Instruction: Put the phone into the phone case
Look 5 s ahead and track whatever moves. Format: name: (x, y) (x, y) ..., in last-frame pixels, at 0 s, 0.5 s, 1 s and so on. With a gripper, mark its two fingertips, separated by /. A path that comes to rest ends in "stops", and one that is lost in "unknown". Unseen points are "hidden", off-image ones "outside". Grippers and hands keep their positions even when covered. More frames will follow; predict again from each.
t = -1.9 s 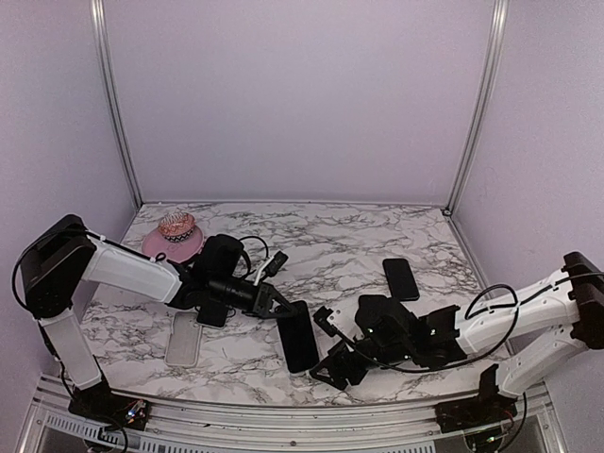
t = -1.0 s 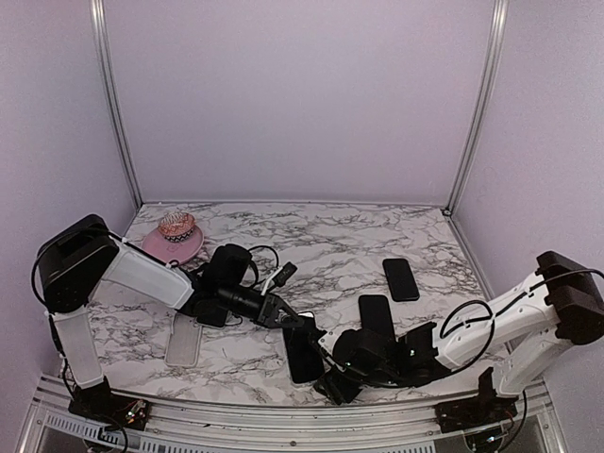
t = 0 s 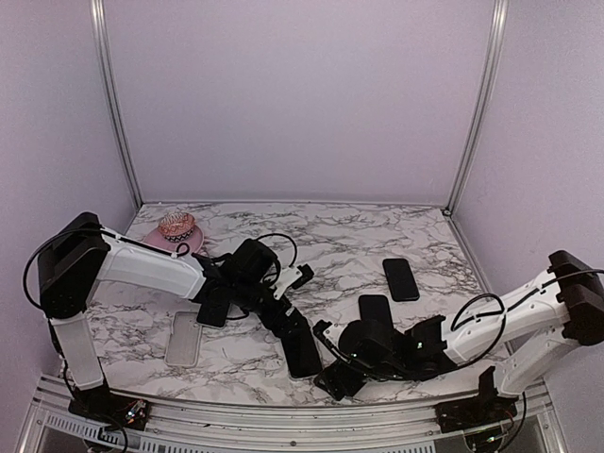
robot's left gripper: (290, 308)/(308, 330) (273, 291)/(282, 300) (265, 317)/(270, 322) (280, 320)/(284, 325) (277, 317)/(283, 324) (244, 319)/(262, 334) (247, 320)/(266, 334) (248, 321)/(267, 336) (249, 321)/(267, 336) (260, 322)/(275, 335) (274, 338)/(277, 341)
robot's right gripper: (315, 382)/(339, 362) (325, 340)/(339, 334) (326, 326)/(329, 325) (315, 324)/(316, 324) (318, 315)/(329, 313) (301, 363)/(336, 346) (298, 384)/(334, 363) (299, 377)/(330, 359) (305, 375)/(331, 361) (304, 382)/(337, 360) (327, 322)/(336, 320)

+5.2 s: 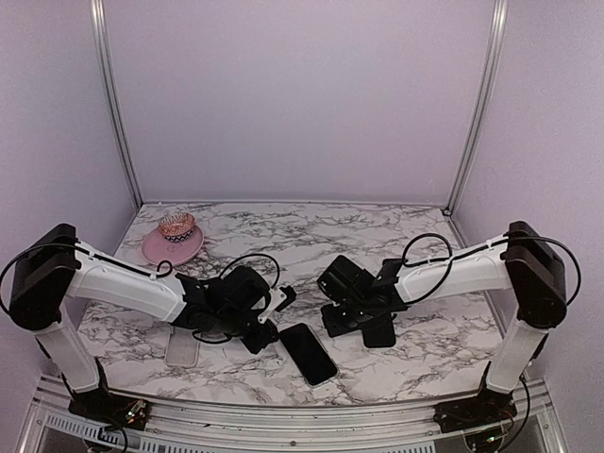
black phone: (308, 354) (311, 354) (311, 354) (311, 354) (314, 352) (318, 349) (312, 320) (309, 303) (306, 314) (304, 321) (305, 324)
clear phone case: (308, 355) (311, 355) (311, 355) (311, 355) (314, 353) (318, 350) (312, 321) (309, 304) (306, 314) (304, 321) (305, 324)
robot's left gripper: (275, 335)/(278, 338) (281, 341)/(283, 344) (267, 320)/(274, 327) (257, 311)/(273, 323) (257, 310)/(273, 323) (257, 301)/(277, 312) (279, 286)/(297, 288) (292, 290)/(295, 290) (292, 304)/(295, 306) (301, 306)/(302, 311) (306, 309)/(307, 315)
robot's right gripper: (330, 325)/(332, 325) (317, 329)/(317, 329) (311, 330)/(346, 317) (293, 364)/(330, 347) (299, 367)/(327, 354) (305, 362)/(332, 346) (299, 327)/(326, 309) (293, 322)/(318, 302) (292, 334)/(321, 308) (309, 330)/(320, 304) (316, 322)/(318, 311)

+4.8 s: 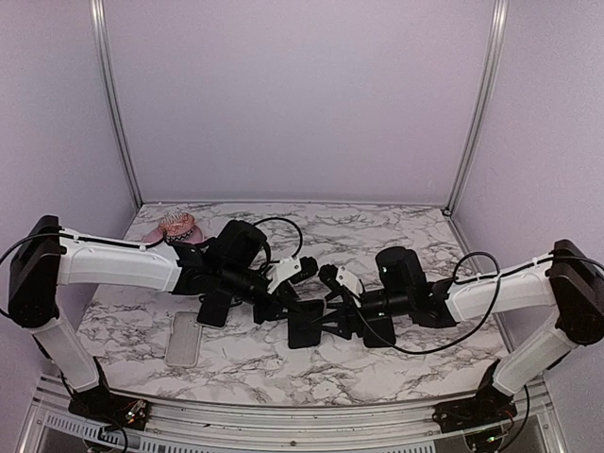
black phone: (305, 324) (305, 324) (306, 324) (306, 324) (308, 325) (309, 321) (311, 303) (309, 299) (309, 290) (306, 283) (311, 276)
clear phone case: (305, 324) (305, 324) (306, 324) (306, 324) (308, 325) (309, 321) (311, 303) (309, 299) (309, 290) (306, 283) (311, 276)
robot's left gripper: (303, 308)/(304, 314) (306, 310)/(306, 316) (293, 308)/(293, 327) (299, 310)/(298, 321) (304, 312)/(303, 319) (304, 309)/(304, 317) (298, 289)/(297, 316) (300, 300)/(300, 303) (298, 302)/(298, 306) (300, 287)/(301, 294) (301, 301)/(302, 317)
robot's right gripper: (313, 325)/(318, 306) (316, 321)/(317, 315) (316, 321)/(317, 316) (316, 323)/(316, 316) (312, 325)/(313, 311) (316, 318)/(316, 314) (323, 296)/(323, 291) (324, 293)/(323, 279) (317, 300)/(316, 279) (316, 290)/(316, 286) (321, 283)/(321, 279)

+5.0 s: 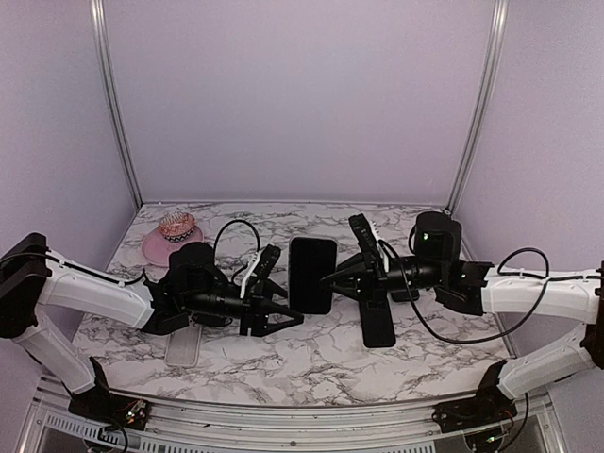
black phone: (311, 276) (311, 270) (308, 265) (312, 280) (319, 297) (328, 316) stops
clear phone case: (311, 276) (311, 270) (308, 265) (312, 280) (319, 297) (328, 317) stops
black phone: (216, 305) (216, 305) (216, 305) (216, 305) (216, 305) (216, 305) (218, 307) (225, 303) (246, 269) (253, 270) (296, 265)
robot's left gripper: (302, 304)/(302, 317) (302, 305)/(302, 307) (301, 301)/(302, 304) (294, 307)/(297, 316) (222, 273)/(256, 280) (198, 298)/(231, 307) (208, 298)/(236, 308) (215, 296)/(236, 308) (233, 259)/(258, 276) (234, 256)/(261, 275) (163, 295)/(193, 294)
robot's right gripper: (321, 282)/(321, 279) (319, 291)/(320, 273) (318, 306)/(319, 288) (314, 290)/(314, 288) (333, 318)/(334, 319) (330, 310)/(357, 311) (338, 313)/(369, 308) (326, 303)/(357, 294) (252, 252)/(273, 243) (255, 253)/(257, 252) (310, 251)/(312, 250)

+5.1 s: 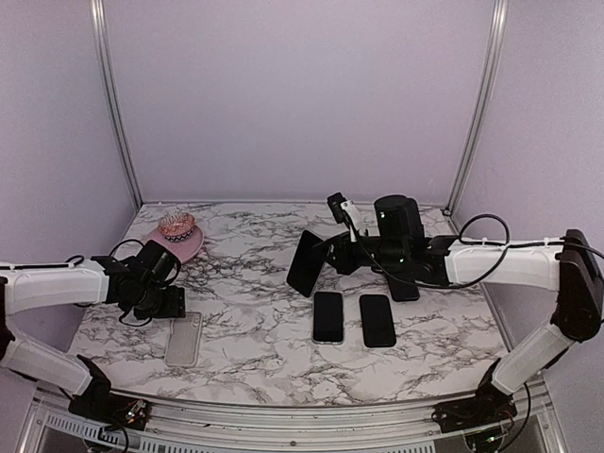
black phone: (308, 263) (317, 262) (316, 277) (290, 323) (268, 337) (262, 342) (263, 342) (265, 345) (265, 345) (269, 346) (273, 347)
clear phone case: (184, 339) (200, 342) (235, 347) (264, 347) (264, 347) (264, 347) (264, 347) (264, 347) (264, 347) (268, 348) (273, 349)
robot's left gripper: (157, 309)/(184, 307) (173, 325)/(180, 324) (233, 329)/(233, 329) (238, 317)/(256, 314) (212, 331)/(229, 329) (215, 332)/(232, 332) (218, 329)/(235, 330) (225, 324)/(244, 326) (231, 336)/(245, 340) (238, 350)/(251, 354) (245, 358)/(255, 362)
robot's right gripper: (313, 250)/(315, 249) (324, 251)/(326, 249) (326, 261)/(328, 259) (292, 315)/(292, 312) (267, 324)/(267, 322) (264, 327)/(264, 325) (264, 332)/(268, 322) (271, 332)/(287, 309) (280, 330)/(296, 320) (276, 362)/(286, 357) (277, 361)/(286, 357)

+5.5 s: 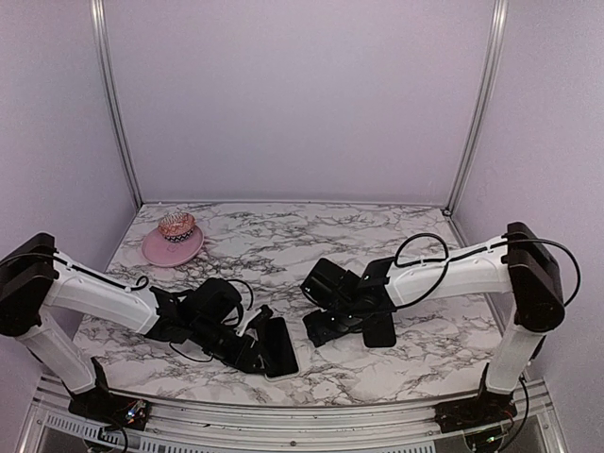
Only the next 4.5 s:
black phone: (328, 317) (339, 313) (342, 311) hidden hidden hidden hidden (342, 311) stops
black phone: (277, 347) (276, 347) (277, 349) (282, 347) (280, 335) (279, 323) (281, 333) (284, 345) stops
clear phone case: (277, 349) (276, 349) (277, 350) (282, 348) (280, 336) (279, 324) (281, 333) (284, 345) stops
robot's left gripper: (261, 366)/(274, 370) (212, 289)/(237, 286) (212, 295)/(237, 294) (227, 310)/(251, 310) (254, 300)/(273, 300) (268, 295)/(272, 295) (271, 327)/(273, 332) (281, 333)/(283, 340) (284, 333)/(285, 341) (279, 329)/(281, 345)
robot's right gripper: (308, 337)/(334, 327) (256, 356)/(294, 339) (265, 364)/(295, 350) (276, 363)/(303, 347) (279, 340)/(304, 318) (272, 332)/(299, 306) (293, 328)/(305, 294) (289, 335)/(290, 310) (286, 331)/(286, 322) (294, 334)/(293, 327)

